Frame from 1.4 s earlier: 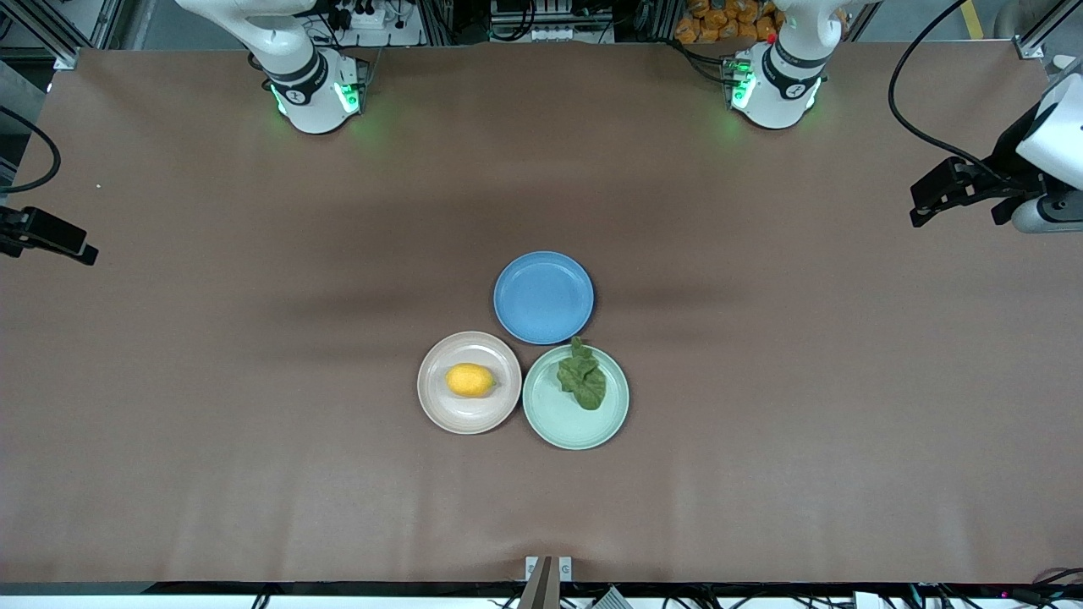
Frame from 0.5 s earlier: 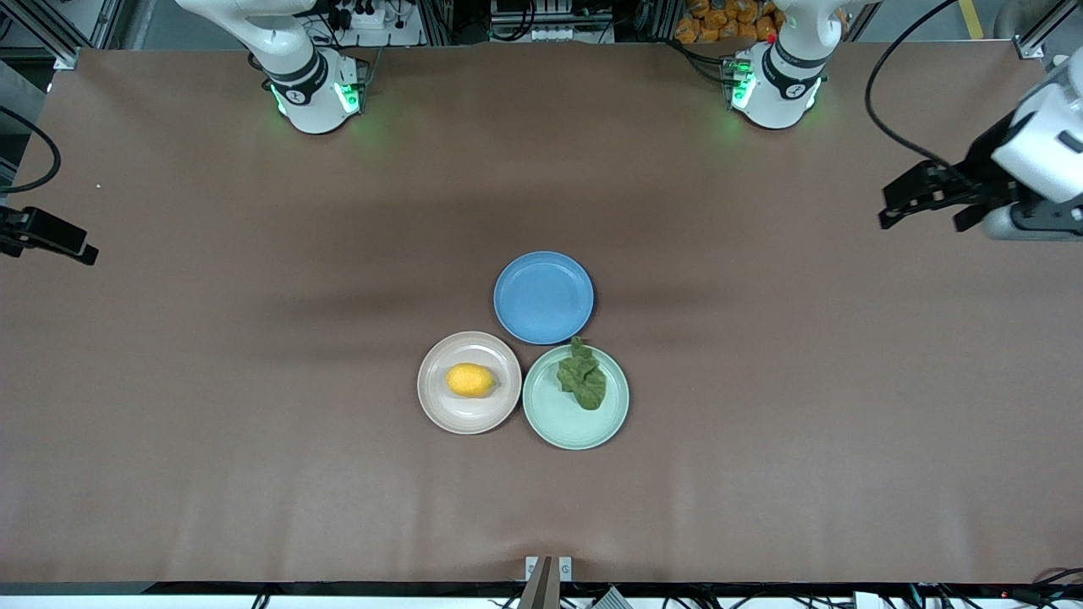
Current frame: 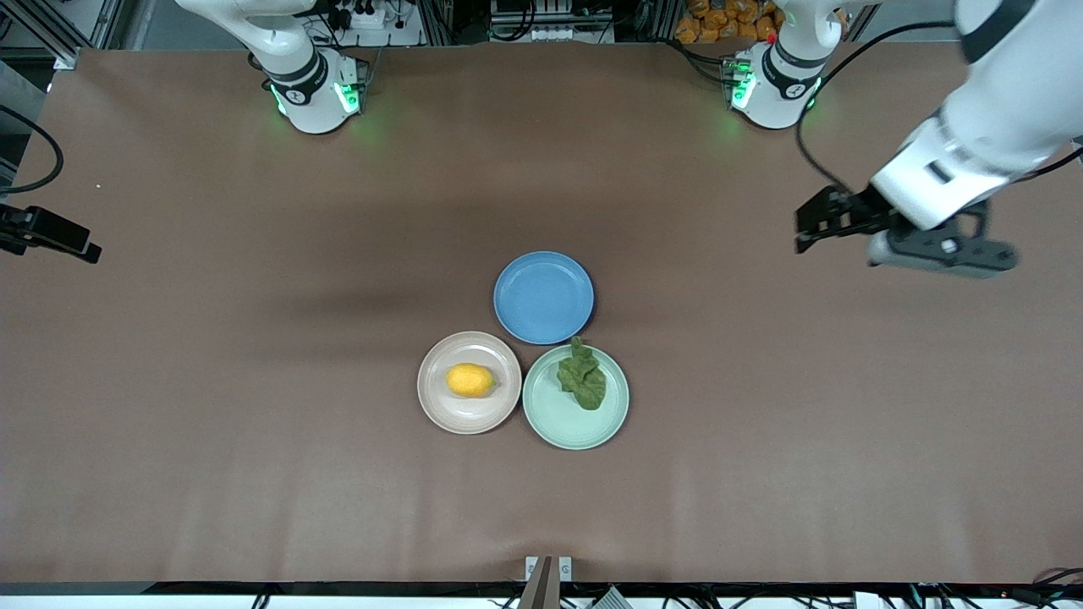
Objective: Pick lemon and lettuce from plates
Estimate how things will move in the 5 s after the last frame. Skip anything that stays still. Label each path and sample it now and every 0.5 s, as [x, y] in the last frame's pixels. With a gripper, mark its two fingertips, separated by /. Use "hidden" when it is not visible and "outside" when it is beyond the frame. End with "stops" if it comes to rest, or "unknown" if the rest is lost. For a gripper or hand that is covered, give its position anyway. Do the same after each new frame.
green lettuce leaf: [582, 376] [582, 376] [582, 376] [582, 376] [582, 376] [582, 376] [582, 380] [582, 385] [605, 393] [683, 412] [750, 420]
robot's left gripper: [802, 247]/[869, 258] [678, 278]/[737, 295] [613, 332]/[659, 348] [581, 362]/[619, 377] [565, 368]/[594, 379] [565, 371]/[589, 378] [574, 374]/[587, 378] [579, 380]/[581, 381] [586, 391]/[587, 391] [666, 415]/[667, 415] [756, 422]/[757, 422]
robot's right gripper: [30, 249]/[97, 256] [70, 245]/[134, 257] [125, 239]/[186, 257] [199, 245]/[260, 263] [255, 271]/[311, 287] [365, 321]/[418, 333] [405, 343]/[455, 353] [428, 359]/[475, 368] [436, 374]/[480, 383] [445, 376]/[488, 385] [452, 375]/[495, 384]

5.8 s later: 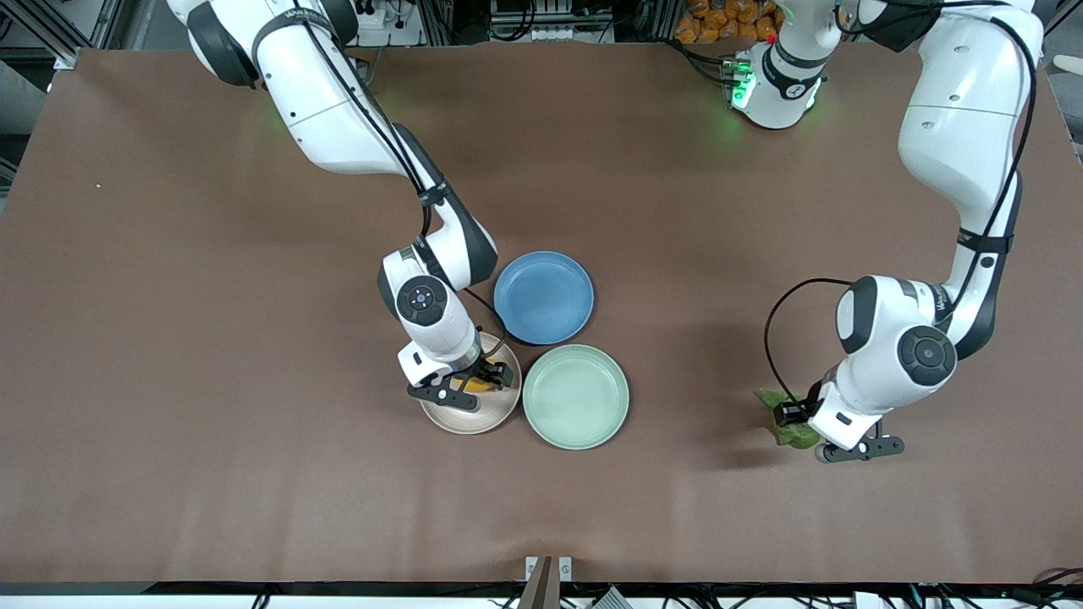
yellow lemon: [470, 381] [470, 381] [470, 381] [470, 381] [461, 383] [425, 385] [382, 386] [321, 385] [260, 383] [212, 383] [219, 380]
robot's left gripper: [782, 423]/[811, 419] [812, 421]/[864, 414] [885, 363]/[952, 357] [913, 315]/[988, 311] [921, 285]/[998, 283] [898, 250]/[973, 252] [878, 246]/[949, 248] [922, 231]/[994, 228] [919, 222]/[992, 221] [921, 219]/[994, 218] [893, 219]/[960, 222]
robot's right gripper: [458, 376]/[500, 385] [459, 377]/[501, 386] [462, 379]/[499, 386] [460, 380]/[497, 388] [448, 379]/[485, 388] [420, 384]/[458, 395] [365, 388]/[407, 395] [282, 391]/[324, 398] [216, 390]/[258, 395] [199, 384]/[240, 388] [202, 389]/[241, 390]

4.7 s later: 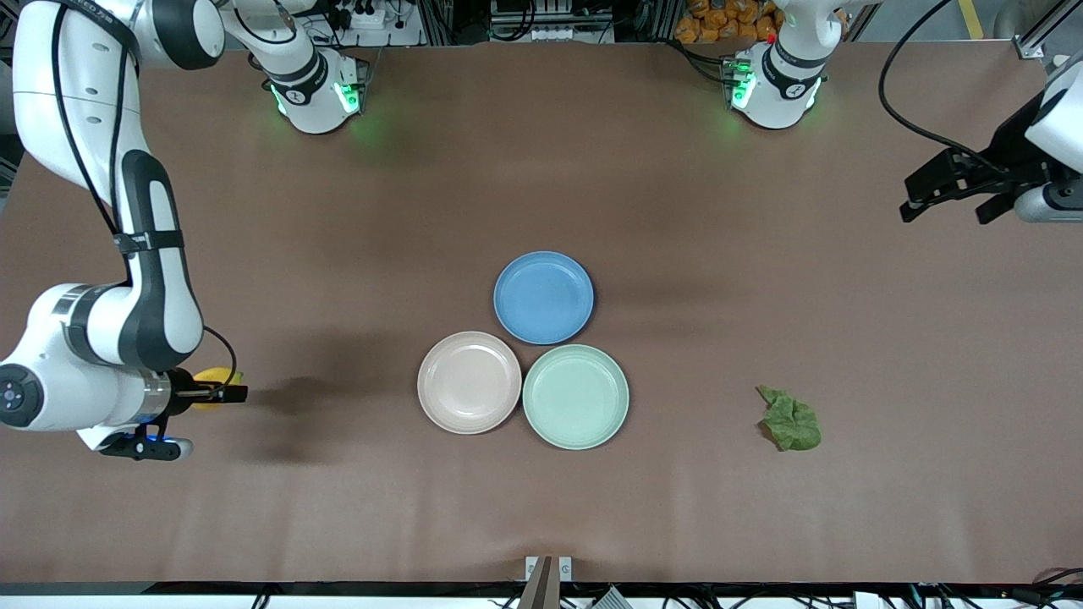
yellow lemon: [217, 386] [221, 376] [227, 371] [234, 368] stops
robot's left gripper: [907, 217]/[977, 218] [895, 220]/[962, 222] [905, 220]/[975, 221] [917, 209]/[988, 208] [923, 190]/[995, 188] [937, 191]/[1010, 188] [935, 209]/[1006, 206] [937, 212]/[1010, 208] [943, 212]/[1017, 208] stops
robot's right gripper: [203, 388]/[243, 391] [205, 383]/[244, 384] [214, 375]/[252, 376] [221, 372]/[258, 373] [217, 372]/[260, 373] [215, 373]/[259, 373] [190, 375]/[236, 375] [163, 361]/[211, 362] [130, 336]/[180, 340] [90, 313]/[148, 320] [42, 272]/[106, 280]

